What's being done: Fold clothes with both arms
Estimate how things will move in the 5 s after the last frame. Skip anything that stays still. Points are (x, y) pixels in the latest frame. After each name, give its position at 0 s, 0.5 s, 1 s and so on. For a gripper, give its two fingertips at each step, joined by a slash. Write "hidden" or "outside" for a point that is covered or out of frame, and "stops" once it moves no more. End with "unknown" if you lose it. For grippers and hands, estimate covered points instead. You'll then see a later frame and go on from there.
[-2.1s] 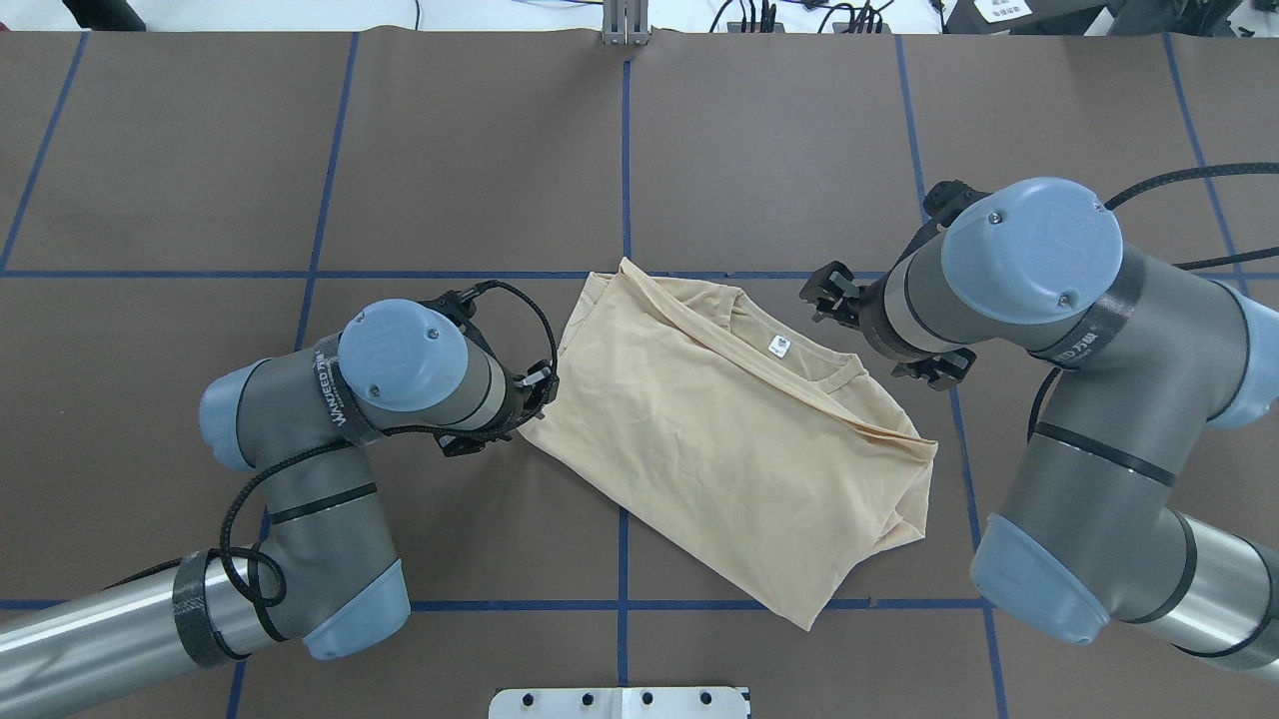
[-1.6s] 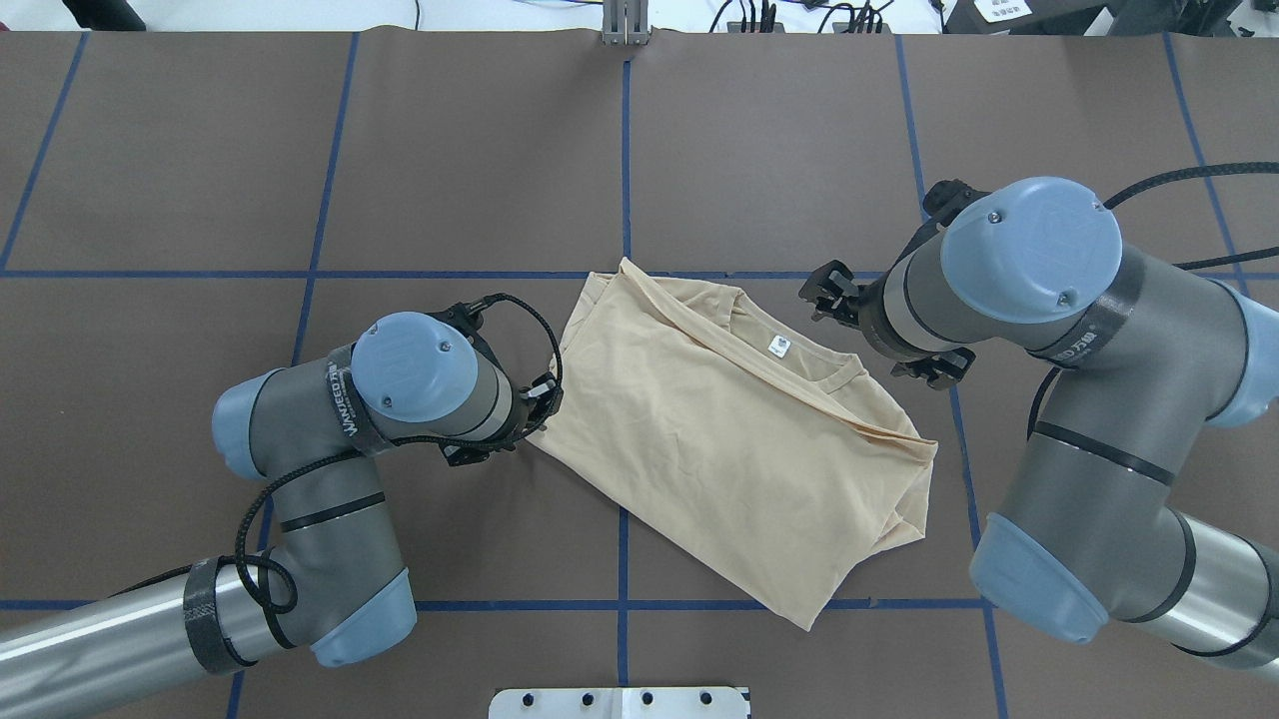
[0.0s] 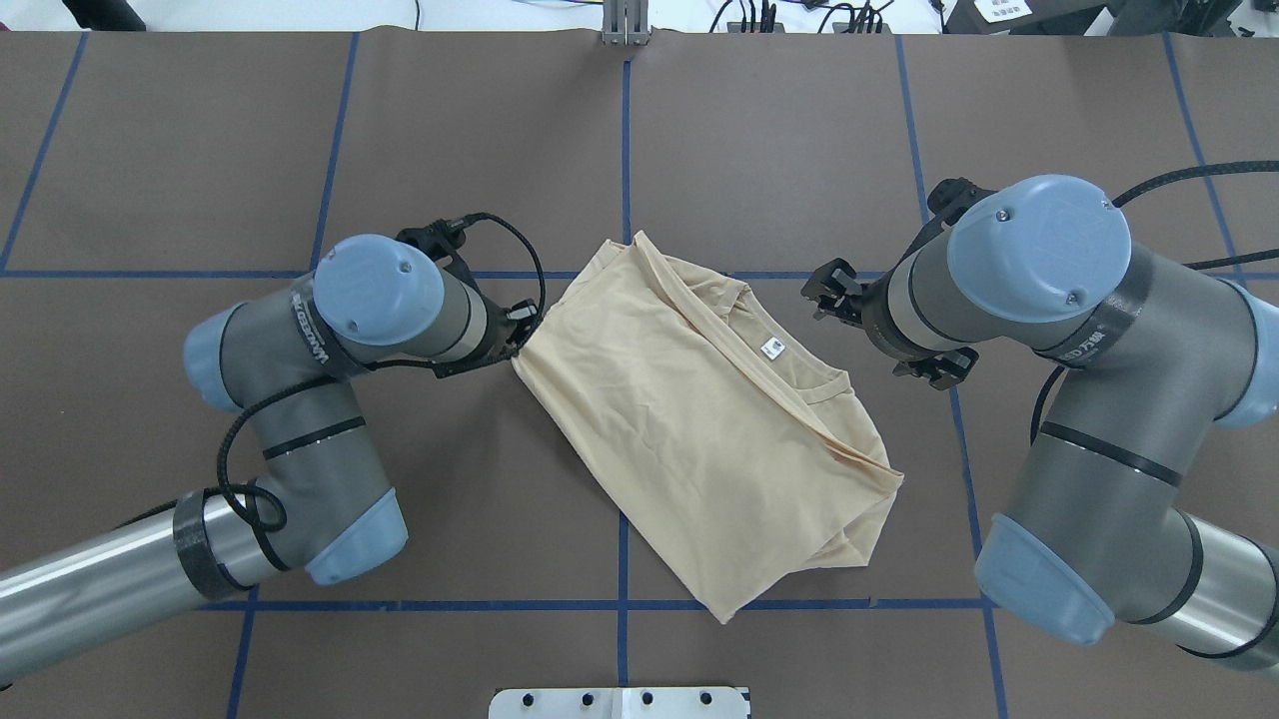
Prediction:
beige shirt: (705, 417) (652, 364) (635, 344) (632, 340) (632, 340) (632, 340) (632, 340) (632, 340) (639, 352) (646, 364) (647, 367)
robot's left gripper: (510, 349)/(511, 349) (529, 218)/(530, 217) (529, 173)/(540, 167) (478, 169)/(507, 154) (452, 164)/(482, 148) (456, 163)/(486, 146) (459, 163)/(489, 146) (460, 163)/(490, 145) (471, 177)/(501, 156) (500, 345)/(534, 320) (502, 482)/(559, 436)
robot's right gripper: (823, 315)/(896, 365) (802, 330)/(875, 379) (725, 337)/(790, 390) (686, 387)/(745, 438) (694, 422)/(751, 473) (700, 436)/(753, 483) (711, 445)/(750, 479) (726, 461)/(728, 462) (742, 473)/(743, 474) (749, 496)/(750, 497) (750, 498)/(751, 499)

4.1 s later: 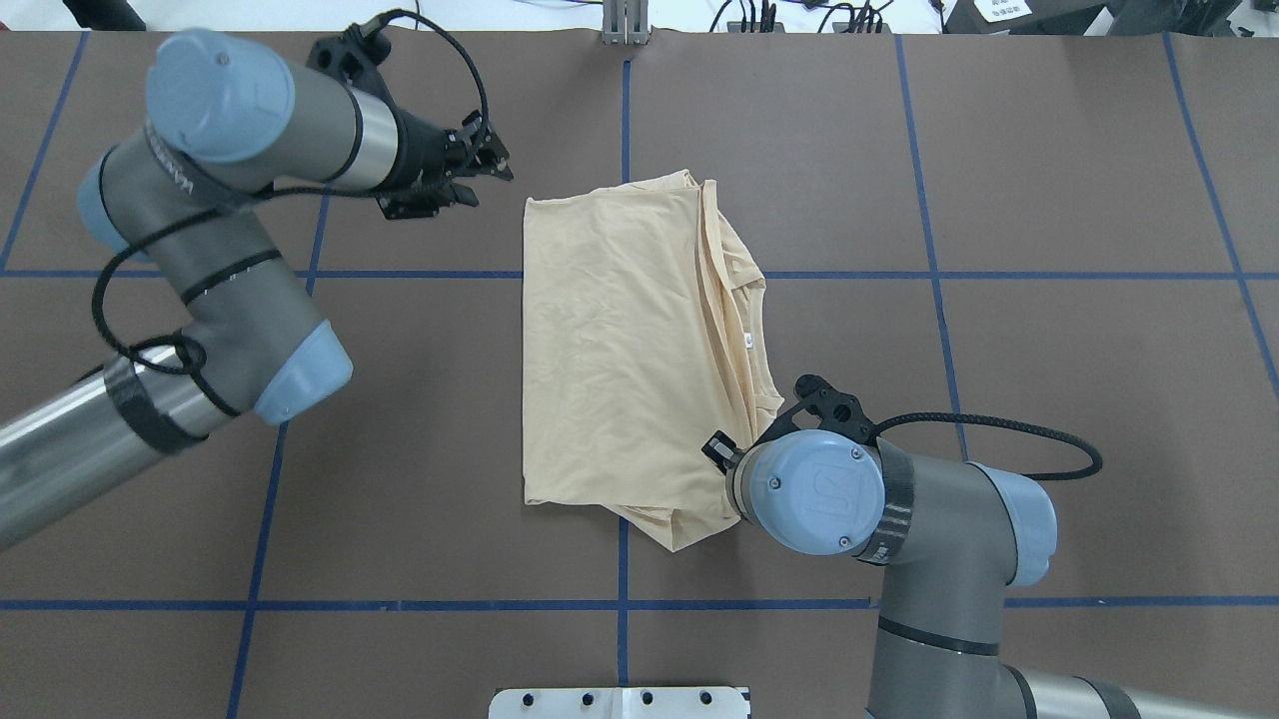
beige shirt: (642, 355) (647, 366) (647, 367) (647, 367) (647, 367) (647, 367) (648, 369) (657, 398) (671, 451) (668, 386) (666, 371)
robot's left gripper: (476, 199)/(506, 176) (504, 374)/(539, 348) (504, 492)/(560, 447) (513, 527)/(565, 489) (520, 526)/(560, 497) (526, 519)/(554, 498) (543, 505)/(544, 504) (551, 549)/(552, 549) (550, 556)/(551, 555) (545, 402)/(547, 401) (550, 325)/(551, 324)
robot's right gripper: (744, 480)/(746, 481) (749, 497)/(751, 498) (750, 499)/(751, 500) (749, 499)/(751, 501) (750, 499)/(751, 500) (751, 499)/(752, 500) (751, 500)/(752, 502) (767, 556)/(768, 557) (782, 548)/(783, 550) (765, 396)/(766, 398) (756, 330)/(757, 331)

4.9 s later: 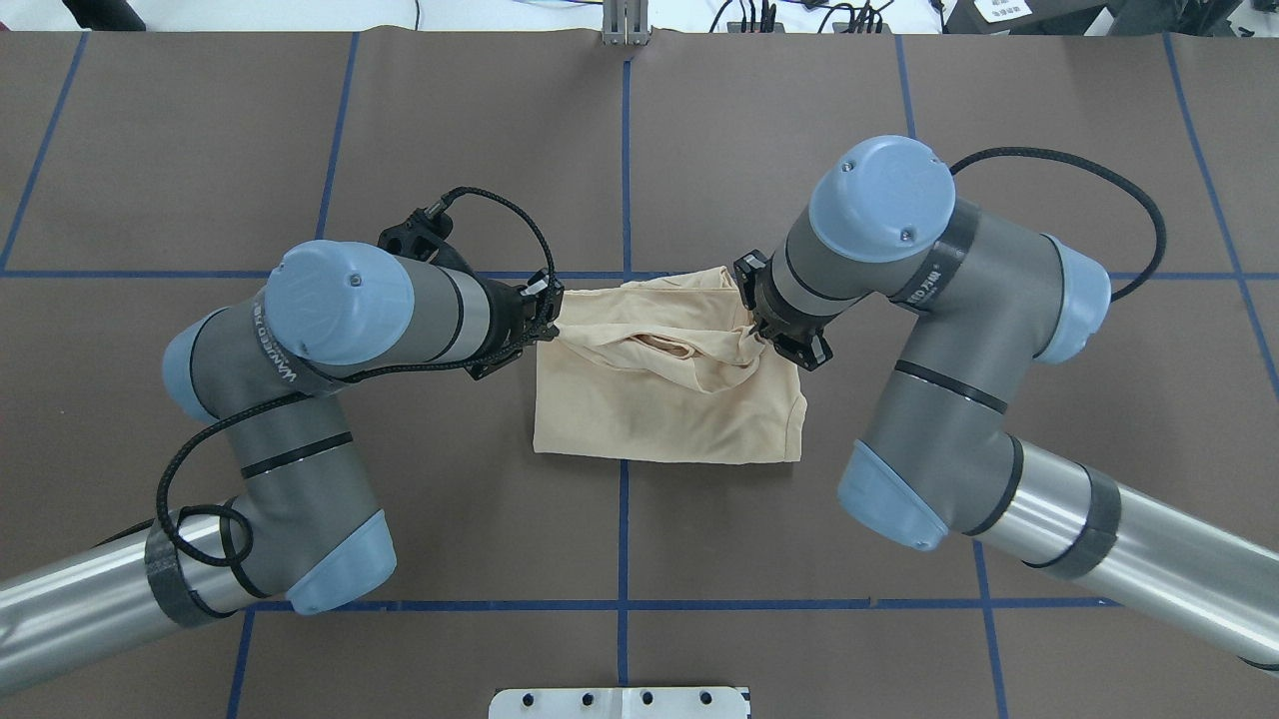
beige shirt: (668, 373) (659, 354) (661, 332) (664, 320) stops
robot's left gripper: (549, 331)/(550, 330) (552, 287)/(553, 286) (500, 242)/(527, 219) (464, 228)/(520, 186) (339, 210)/(406, 193) (121, 162)/(191, 171) outside outside outside outside outside
robot's right gripper: (759, 334)/(760, 336) (743, 289)/(744, 290) (745, 203)/(762, 217) (797, 149)/(852, 191) (936, 123)/(1006, 154) (1148, 133)/(1229, 149) outside outside outside outside outside

